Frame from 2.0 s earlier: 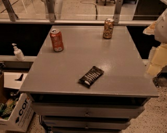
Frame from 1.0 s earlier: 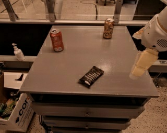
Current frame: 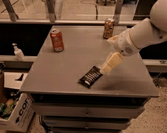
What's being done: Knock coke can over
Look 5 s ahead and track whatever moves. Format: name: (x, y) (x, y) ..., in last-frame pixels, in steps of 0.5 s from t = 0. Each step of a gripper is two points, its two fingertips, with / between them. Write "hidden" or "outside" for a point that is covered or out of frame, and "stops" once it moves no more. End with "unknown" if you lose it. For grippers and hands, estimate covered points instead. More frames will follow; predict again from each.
red coke can: (57, 40) (57, 40) (57, 40) (57, 40) (57, 40) (57, 40) (57, 40) (56, 40) (53, 41) (51, 43) (53, 42)
robot gripper: (102, 72)/(108, 40) (95, 71)/(102, 40) (89, 68)/(96, 39) (81, 64)/(91, 38) (72, 61)/(83, 36) (63, 59)/(76, 35) (55, 56)/(69, 35) (48, 53)/(62, 33) (43, 49)/(55, 31) (44, 44)/(52, 34) (47, 43)/(55, 33)

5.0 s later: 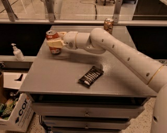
red coke can: (53, 42) (66, 43) (79, 44) (90, 45) (96, 45) (101, 45) (103, 46) (104, 49) (106, 53) (109, 56) (111, 58)
robot gripper: (47, 43)/(55, 33) (59, 43)/(66, 33) (72, 46)/(79, 35) (82, 48)/(88, 36) (89, 50)/(94, 37) (95, 51)/(97, 37) (98, 53)/(98, 39) (100, 57)/(99, 43) (103, 61)/(100, 46) (106, 65)/(102, 50) (108, 67)/(103, 52)

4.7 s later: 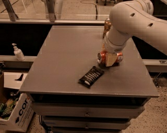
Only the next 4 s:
red coke can: (110, 58) (111, 59) (110, 58) (109, 58) (111, 61) (110, 60) stops
robot gripper: (108, 66)/(103, 51) (109, 67)/(103, 52) (109, 67)/(102, 51) (109, 66)/(100, 49) (116, 72)/(98, 41) (116, 72)/(98, 40) (117, 73)/(104, 39) (120, 74)/(111, 39) (121, 75)/(119, 40)

